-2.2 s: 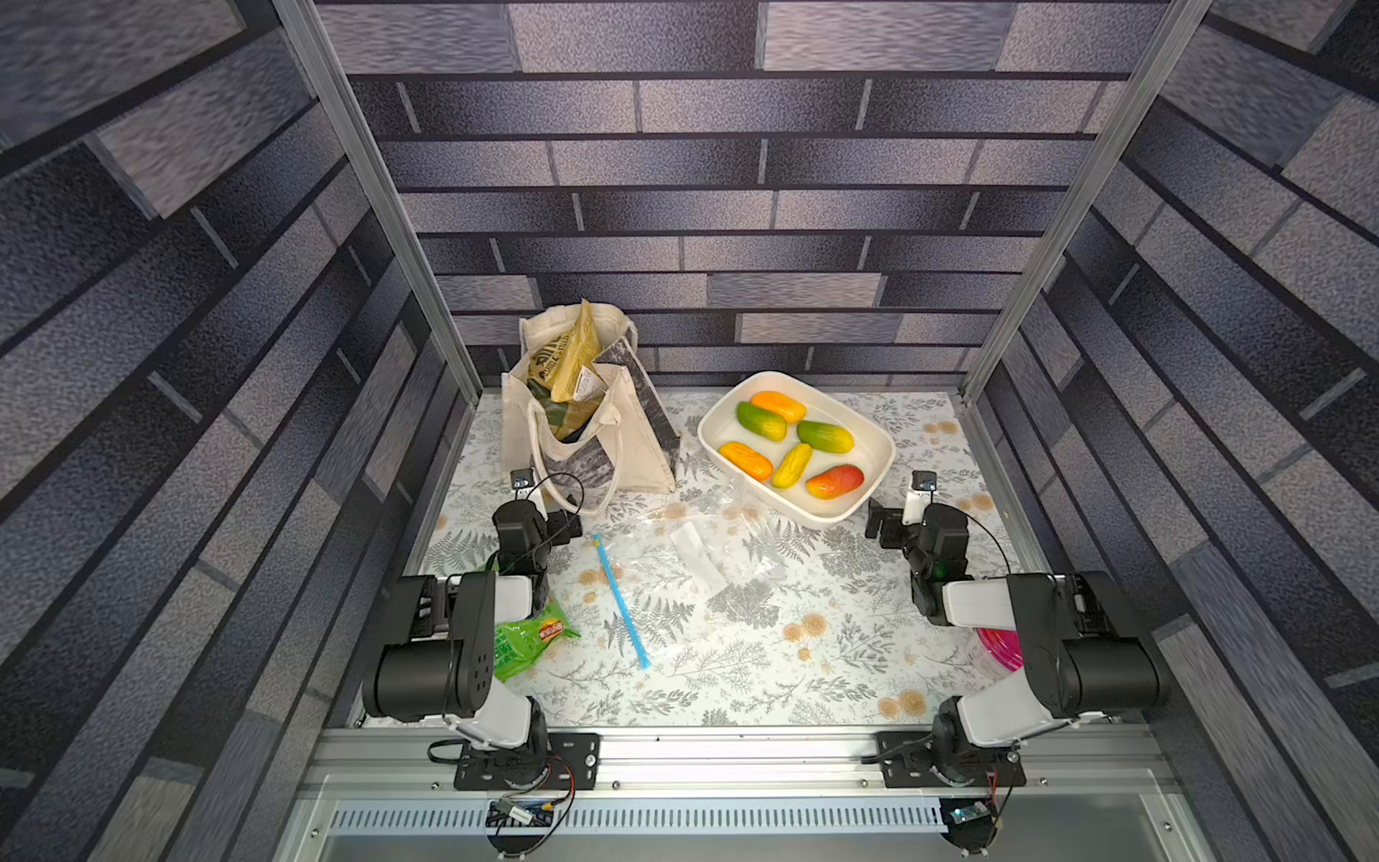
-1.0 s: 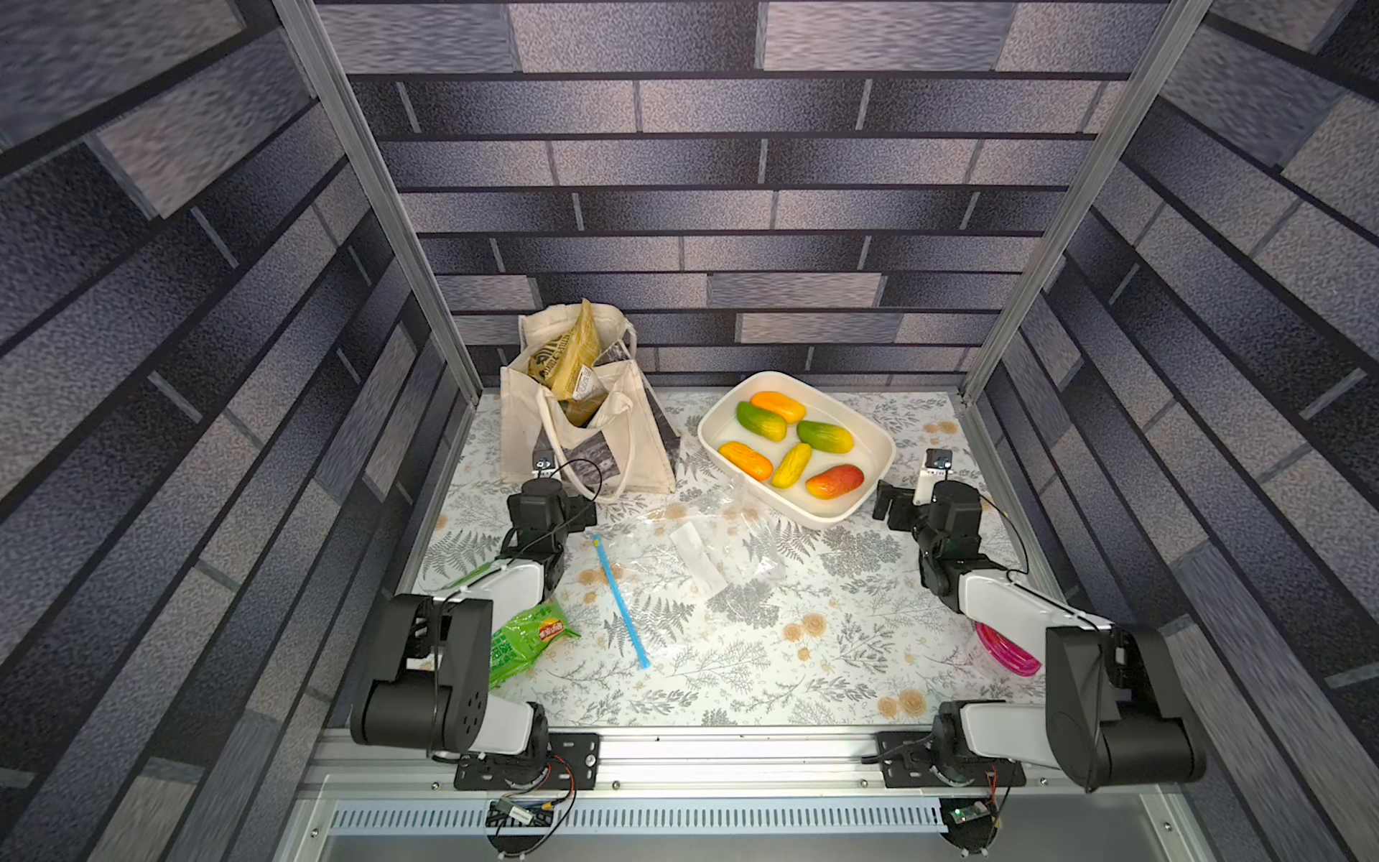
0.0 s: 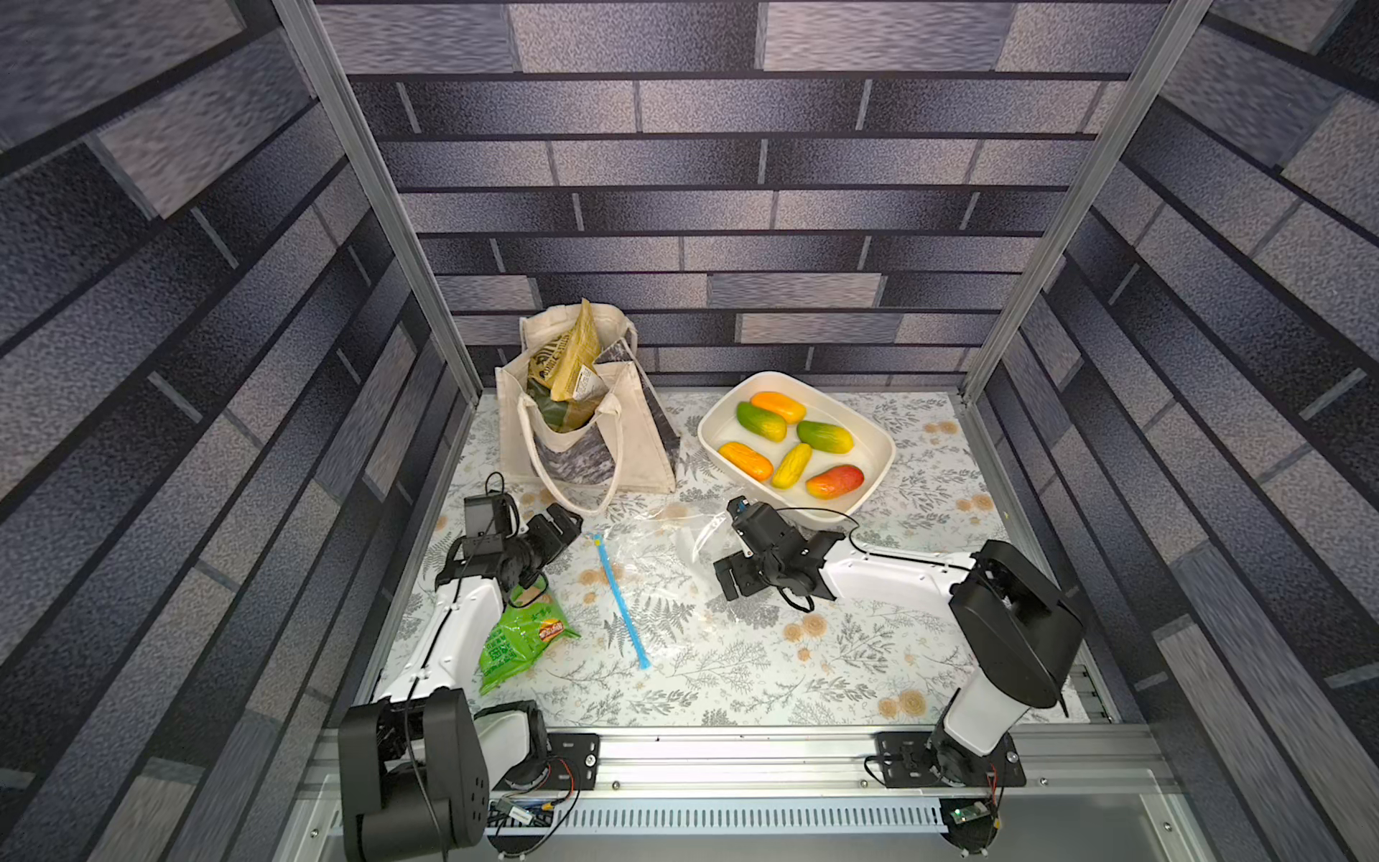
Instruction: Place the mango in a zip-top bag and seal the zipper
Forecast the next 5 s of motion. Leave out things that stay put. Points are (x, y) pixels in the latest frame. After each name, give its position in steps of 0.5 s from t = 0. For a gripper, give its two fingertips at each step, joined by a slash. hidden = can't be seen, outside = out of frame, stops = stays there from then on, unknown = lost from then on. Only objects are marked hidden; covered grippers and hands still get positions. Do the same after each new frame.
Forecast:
clear zip-top bag with blue zipper: (685, 575) (696, 572) (692, 575) (679, 581) (668, 585) (669, 581) (670, 576) (671, 569) (674, 557) (679, 534) (684, 507)
robot's left gripper: (548, 555)/(582, 519) (578, 552)/(610, 520) (610, 548)/(631, 514) (636, 525)/(651, 493) (626, 510)/(646, 480) (563, 532)/(586, 493) (554, 536)/(578, 497) (556, 539)/(580, 500) (558, 542)/(582, 502) (559, 537)/(582, 499) (568, 544)/(586, 504)
robot's right gripper: (717, 577)/(761, 556) (738, 548)/(752, 542) (757, 506)/(766, 505) (769, 469)/(776, 470) (713, 421)/(732, 416) (667, 655)/(681, 614) (678, 671)/(685, 633) (675, 654)/(678, 641) (679, 636)/(679, 636) (682, 585)/(682, 584) (693, 545)/(694, 544)

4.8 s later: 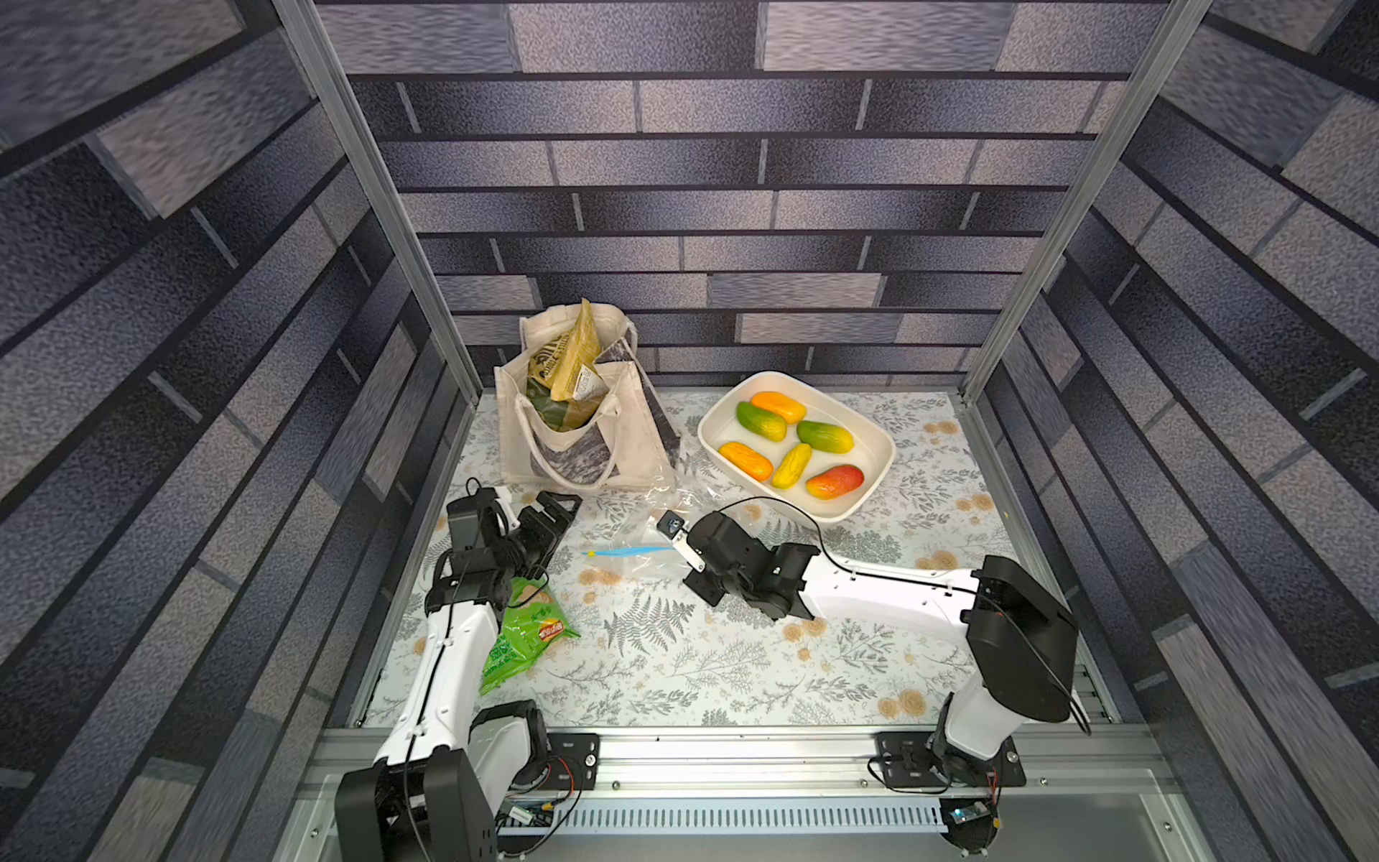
clear zip-top bag with blue zipper: (683, 511) (685, 502) (688, 510) (691, 518) (697, 542) (698, 547) (698, 547) (698, 547) (698, 544) (698, 540) (694, 520)
robot's left gripper: (557, 539)/(580, 500) (592, 566)/(604, 522) (625, 554)/(633, 530) (626, 533)/(627, 529) (622, 533)/(625, 525) (623, 533)/(625, 528) (622, 534)/(624, 530) (622, 535)/(623, 532) (622, 532)/(624, 529) (611, 547)/(632, 506) (612, 526)/(638, 492)
robot's right gripper: (689, 557)/(690, 557) (699, 541)/(699, 540) (714, 556)/(714, 555) (707, 579)/(708, 578) (662, 588)/(679, 559) (642, 581)/(661, 559) (643, 565)/(656, 550) (642, 563)/(654, 551) (645, 562)/(658, 549) (657, 552)/(657, 551) (659, 489)/(660, 488)

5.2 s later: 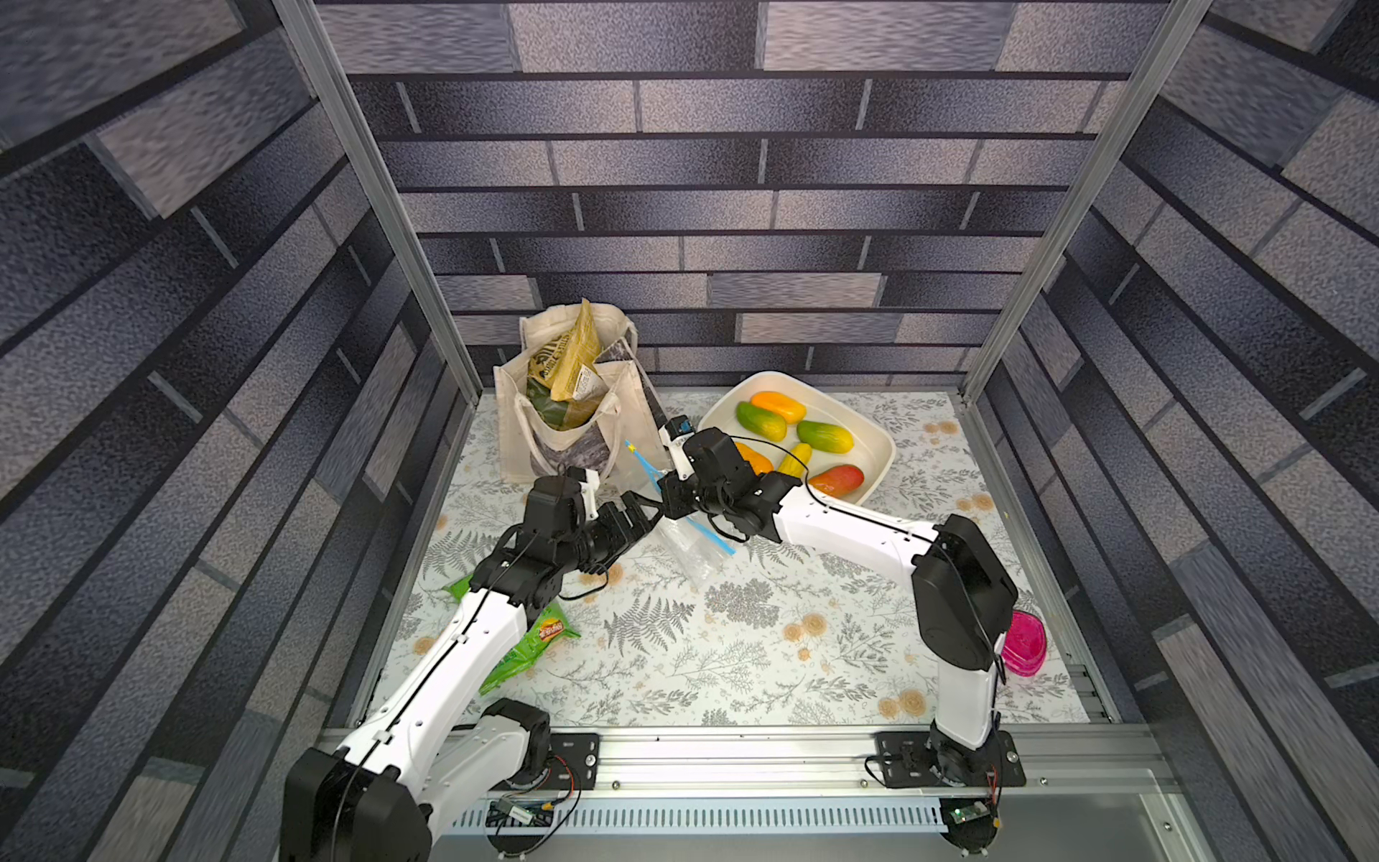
robot's left gripper: (629, 538)/(662, 508) (636, 536)/(670, 509) (635, 540)/(678, 519) (627, 527)/(662, 503) (635, 518)/(668, 495) (641, 525)/(676, 504) (633, 523)/(658, 508) (637, 512)/(643, 507) (636, 511)/(647, 503) (614, 504)/(650, 477) (626, 501)/(660, 474)

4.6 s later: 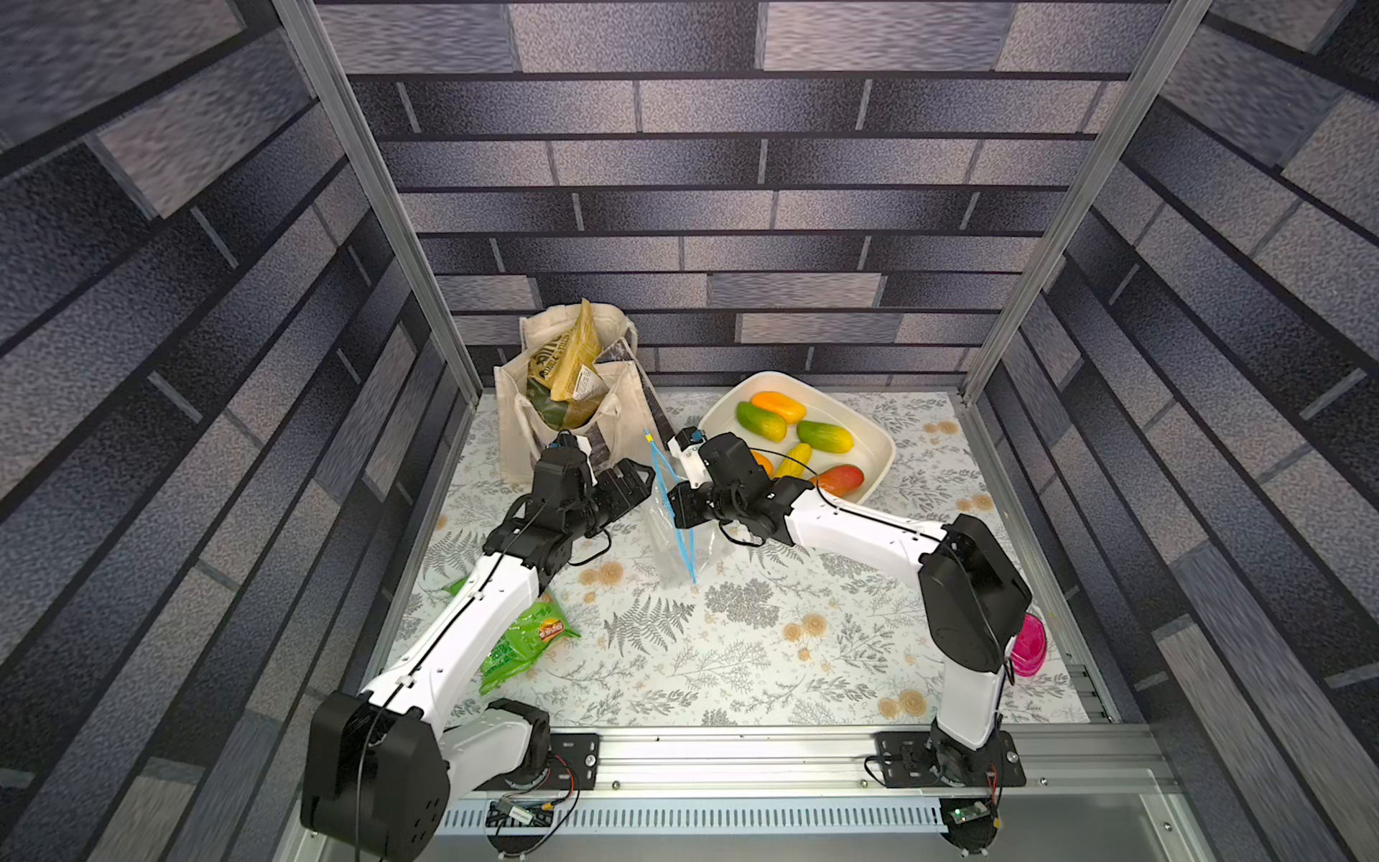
robot's left gripper: (617, 499)/(652, 473) (628, 500)/(661, 472) (634, 488)/(672, 465) (631, 492)/(656, 480) (636, 494)/(657, 483) (641, 493)/(642, 492) (636, 500)/(637, 500) (642, 506)/(643, 505) (643, 498)/(644, 498) stops
robot's right gripper: (664, 500)/(664, 500) (661, 497)/(662, 497) (663, 499)/(663, 499) (675, 499)/(675, 499) (677, 496)/(677, 496) (688, 490)/(688, 490) (686, 493)/(690, 491) (652, 511)/(677, 501) (727, 473)/(767, 464) (769, 440)/(811, 445) (776, 447)/(809, 453)

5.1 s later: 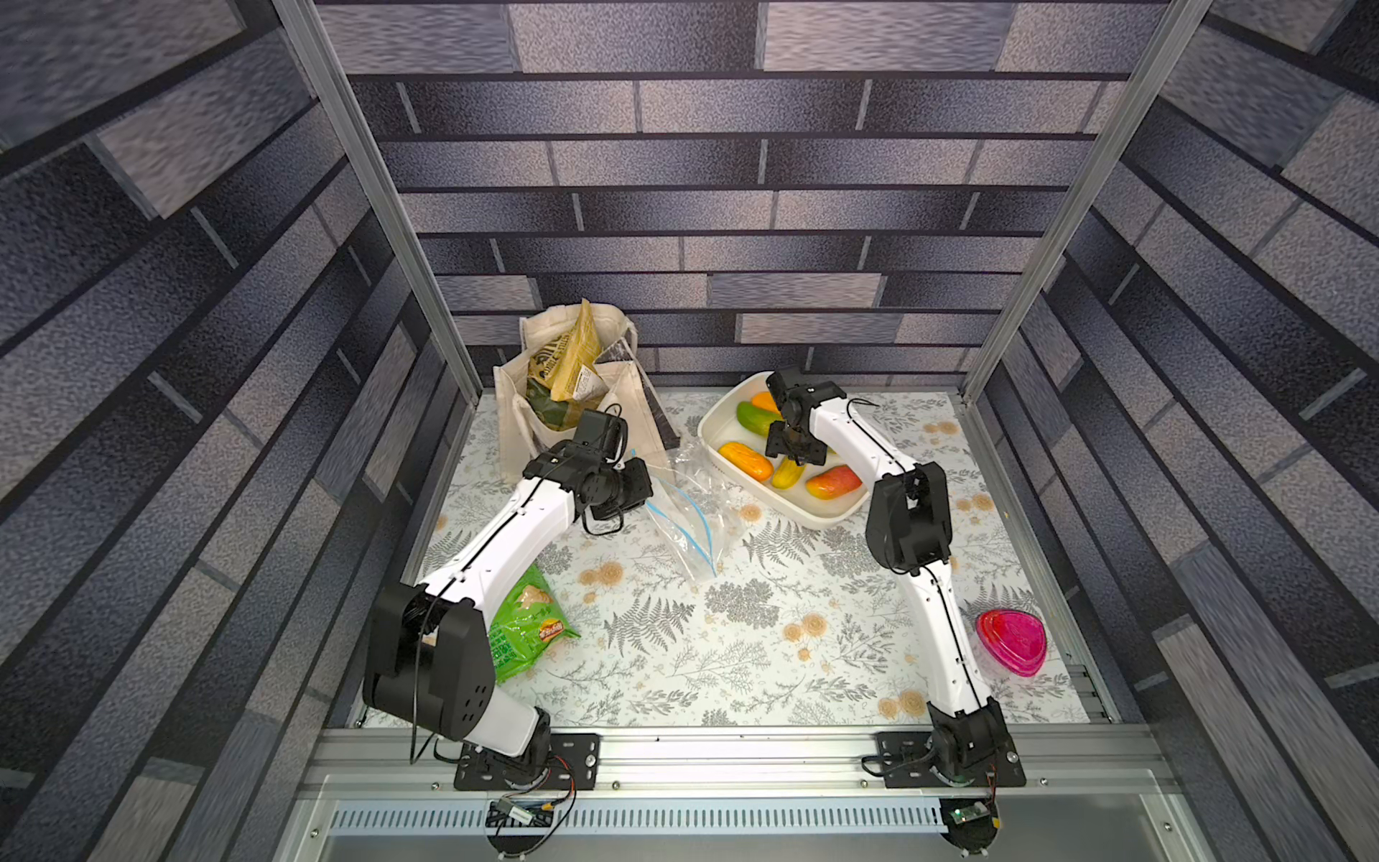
clear zip-top bag with blue zipper: (696, 513) (696, 511) (697, 505) (697, 499) (693, 495) (684, 487) (673, 479) (677, 476) (687, 472) stops
slim yellow mango: (791, 465) (789, 469) (783, 441) (723, 451) (691, 463) (692, 462) (698, 465) (706, 476) (714, 483) (707, 498) (702, 497)
robot's left gripper: (645, 494)/(646, 494) (646, 493)/(647, 492) (648, 484)/(649, 484) (659, 463)/(660, 463) (664, 463)/(665, 463) (666, 445)/(666, 445) (667, 431)/(667, 431) (680, 447)/(681, 447) (684, 436)/(685, 436) stops
robot's right gripper: (778, 453)/(810, 458) (784, 457)/(804, 460) (782, 442)/(801, 446) (687, 465)/(698, 452) (679, 465)/(687, 449) (686, 464)/(697, 447) (692, 475)/(703, 459) (675, 473)/(684, 460) (673, 457)/(699, 449) (701, 436)/(736, 424) (730, 484)/(754, 481)

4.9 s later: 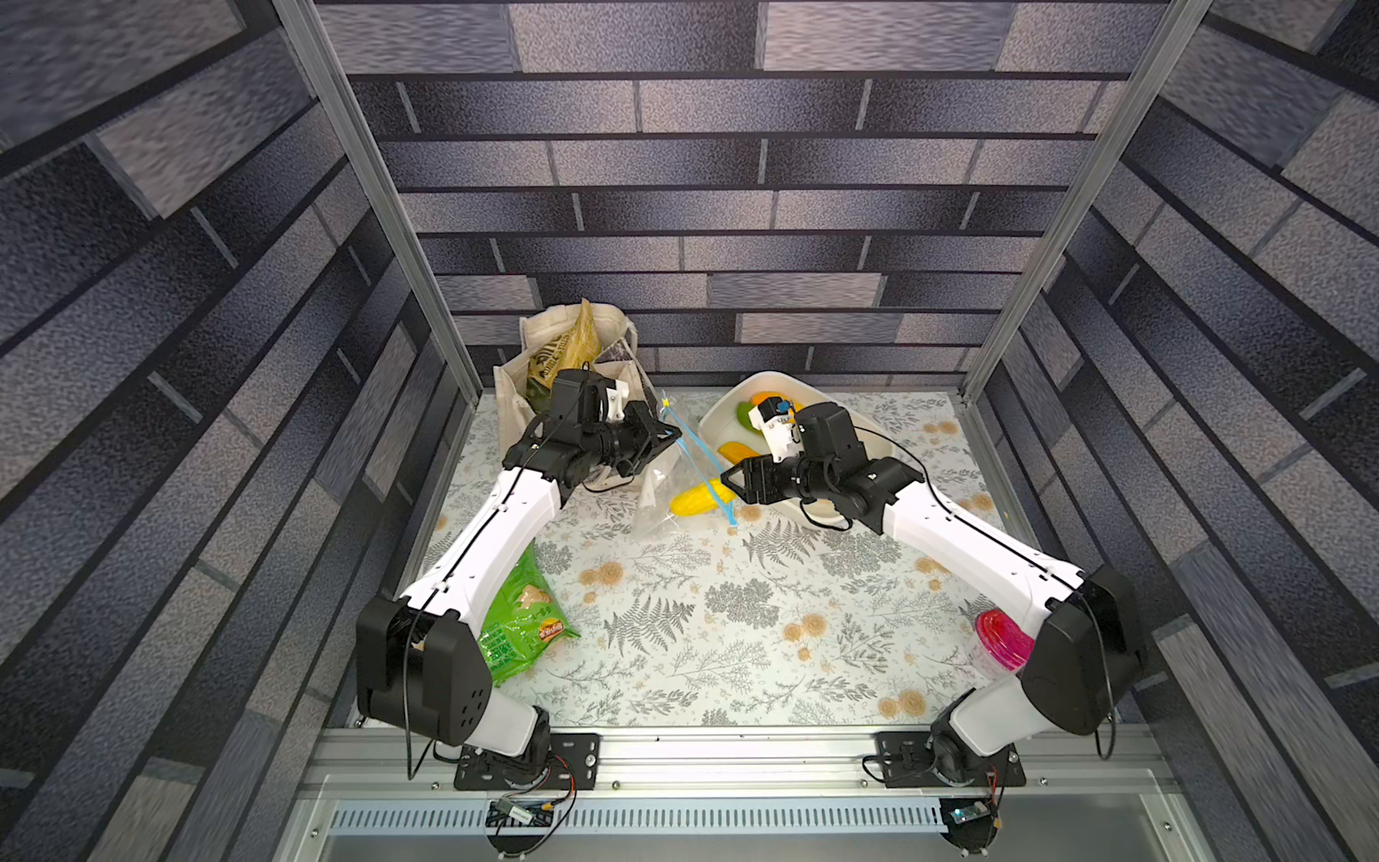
clear zip-top bag with blue zipper: (687, 470) (693, 454) (699, 431) (676, 466) (691, 490) stops
slim yellow mango: (702, 498) (699, 496) (722, 468) (675, 508) (674, 537) stops
orange mango: (745, 459) (745, 459) (745, 459) (745, 459) (745, 459) (745, 459) (746, 459) (748, 458) (756, 437) (759, 408) (699, 446)
robot's left gripper: (678, 433)/(678, 432) (679, 420)/(680, 420) (659, 416)/(659, 415) (605, 424)/(606, 423) (658, 454)/(659, 453) (661, 452)/(662, 452) (653, 451)/(654, 451) (654, 451)/(655, 450) (656, 451)/(656, 451) (660, 448)/(661, 447) (665, 439)/(665, 439)
robot's right gripper: (723, 477)/(748, 472) (712, 475)/(727, 476) (738, 440)/(738, 440) (714, 455)/(715, 455) (745, 483)/(772, 478) (760, 430)/(794, 427) (736, 455)/(768, 445) (745, 470)/(769, 460) (758, 462)/(775, 457) (739, 427)/(755, 418) (698, 462)/(711, 451)

